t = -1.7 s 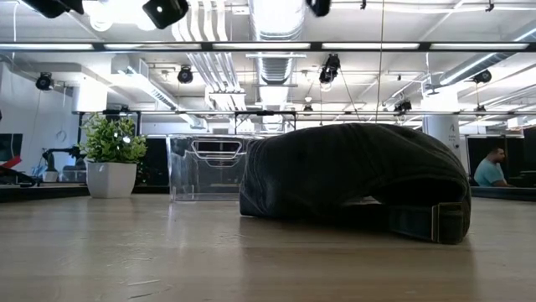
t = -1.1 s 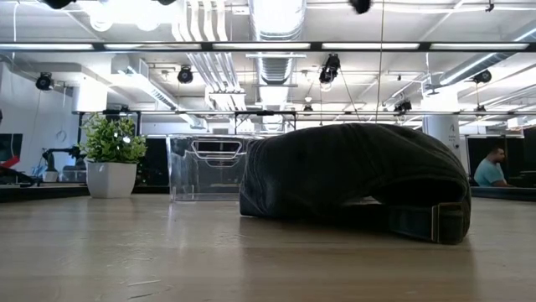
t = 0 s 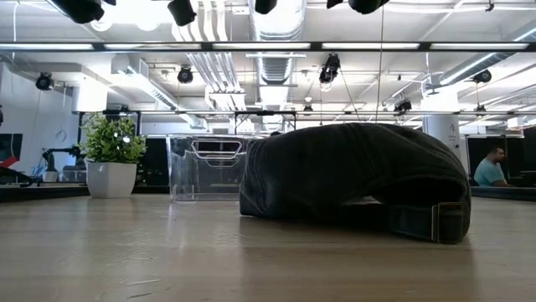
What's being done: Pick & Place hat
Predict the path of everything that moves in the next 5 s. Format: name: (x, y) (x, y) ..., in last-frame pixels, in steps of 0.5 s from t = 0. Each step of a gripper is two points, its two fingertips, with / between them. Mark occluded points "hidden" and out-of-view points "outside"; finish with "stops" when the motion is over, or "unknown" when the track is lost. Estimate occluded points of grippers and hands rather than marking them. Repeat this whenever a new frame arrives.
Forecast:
dark grey baseball cap: hidden hidden (232, 20) (222, 72) (209, 136) (199, 151) (202, 156) (209, 159) (209, 161) (203, 163) (202, 163)
clear plastic bin: (214, 168) (214, 168) (214, 168) (213, 168) (213, 168) (198, 168) (193, 168) stops
robot's left gripper: outside outside (221, 1)/outside outside outside outside outside outside outside outside outside
robot's right gripper: outside outside (239, 1)/(239, 1) (225, 59)/(226, 59) (211, 110)/(211, 110) (193, 130)/(194, 130) (203, 135)/(209, 144) (236, 133)/(245, 142) (229, 118)/(236, 124) (199, 146)/(207, 151) (236, 148)/(244, 152)

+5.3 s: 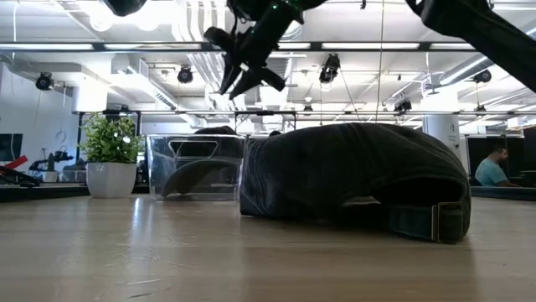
black baseball cap with buckle: (355, 180) (355, 180) (355, 180) (355, 180) (272, 185) (133, 192) (98, 193) (75, 195) (75, 134) (243, 71) (240, 58)
robot's left gripper: outside outside outside outside (167, 25)/outside (129, 60)/(126, 14) (61, 183)/(61, 158) (58, 211)/(57, 194) (118, 142)/(123, 113) outside (152, 8)/outside
robot's right gripper: (222, 99)/(228, 103) (219, 163)/(226, 165) (222, 123)/(228, 127) (299, 82)/(302, 85) (400, 149)/(404, 150) (226, 91)/(236, 110) (281, 135)/(295, 157) (210, 157)/(232, 194) (171, 84)/(172, 88) (298, 13)/(297, 14) (346, 27)/(345, 27)

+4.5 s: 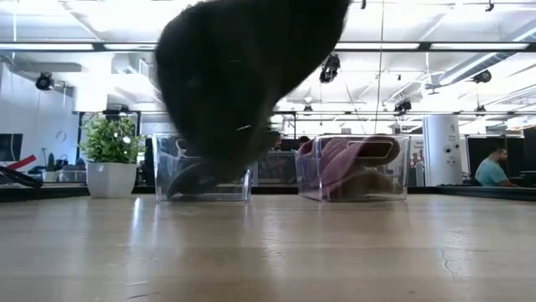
black baseball cap with buckle: (243, 71) (240, 58) (237, 44) (235, 36) (231, 41) (207, 20) (183, 16) (169, 5) (167, 3) (184, 20) (224, 75)
robot's left gripper: outside (152, 8)/outside (154, 81)/(168, 47) outside (120, 83)/(134, 64) (185, 72)/(198, 42) (239, 21)/outside outside outside outside (137, 20)/(146, 1)
robot's right gripper: (298, 13)/(297, 14) (346, 27)/(345, 27) outside outside outside outside outside outside outside outside (245, 41)/(245, 41)

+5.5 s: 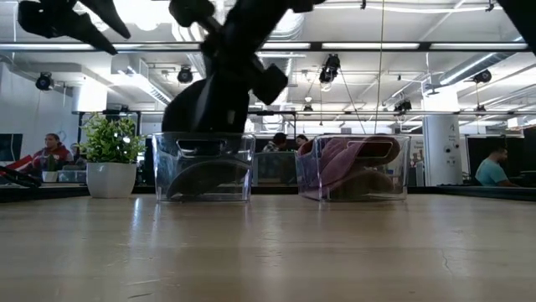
dark grey baseball cap: (207, 169) (207, 169) (207, 169) (200, 172) stops
black baseball cap with buckle: (207, 122) (208, 127) (209, 132) (207, 128) (205, 122) (208, 140) (209, 144) (209, 144) (208, 144) (207, 146) (205, 148)
clear plastic bin: (204, 167) (204, 167) (204, 167) (197, 165) (193, 164) (193, 164) (193, 164) (193, 164) (191, 164) (196, 164) (201, 164)
robot's left gripper: (117, 48)/(129, 34) (106, 66)/(119, 54) (107, 76)/(121, 65) (113, 72)/(127, 60) (122, 68)/(136, 55) (126, 72)/(141, 60) (125, 74)/(140, 61) (88, 128)/(105, 115) (103, 151)/(120, 138) (111, 154)/(127, 140) (110, 161)/(125, 148)
robot's right gripper: (213, 80)/(213, 81) (206, 95)/(206, 96) (192, 101)/(198, 105) (148, 113)/(167, 126) (142, 63)/(160, 88) outside/(219, 42) (293, 97)/(298, 105) (255, 130)/(263, 136) (235, 122)/(242, 130) (274, 135)/(282, 138) (251, 148)/(257, 151)

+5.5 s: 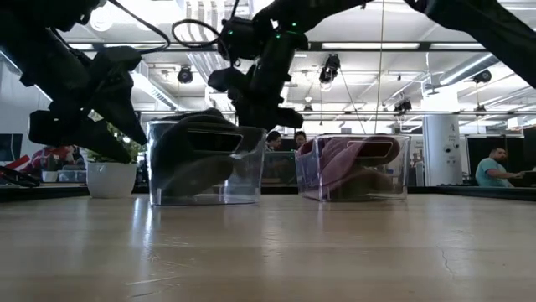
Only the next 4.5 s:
dark grey baseball cap: (199, 174) (207, 174) (209, 174) (209, 174) (216, 177) (224, 177) (224, 177) (224, 177) (231, 177) (235, 177)
black baseball cap with buckle: (204, 150) (210, 153) (212, 154) (212, 154) (220, 155) (228, 155) (228, 155) (227, 156) (233, 158) (237, 159)
clear plastic bin: (207, 164) (216, 163) (219, 163) (219, 163) (224, 163) (232, 163) (232, 163) (231, 163) (236, 164) (240, 164)
robot's left gripper: (131, 155)/(147, 139) (147, 130)/(161, 111) (172, 63)/(183, 42) (122, 110)/(136, 95) (112, 148)/(128, 134) (130, 122)/(144, 106) (124, 73)/(134, 57) (119, 48)/(130, 31) (114, 45)/(123, 27) (114, 38)/(123, 19)
robot's right gripper: (240, 147)/(245, 149) (264, 144)/(268, 144) (266, 129)/(270, 128) (240, 144)/(243, 144) (240, 167)/(243, 166) (246, 103)/(248, 104) (254, 76)/(247, 80) (168, 119)/(169, 120) (155, 128)/(160, 128) (166, 111)/(170, 112)

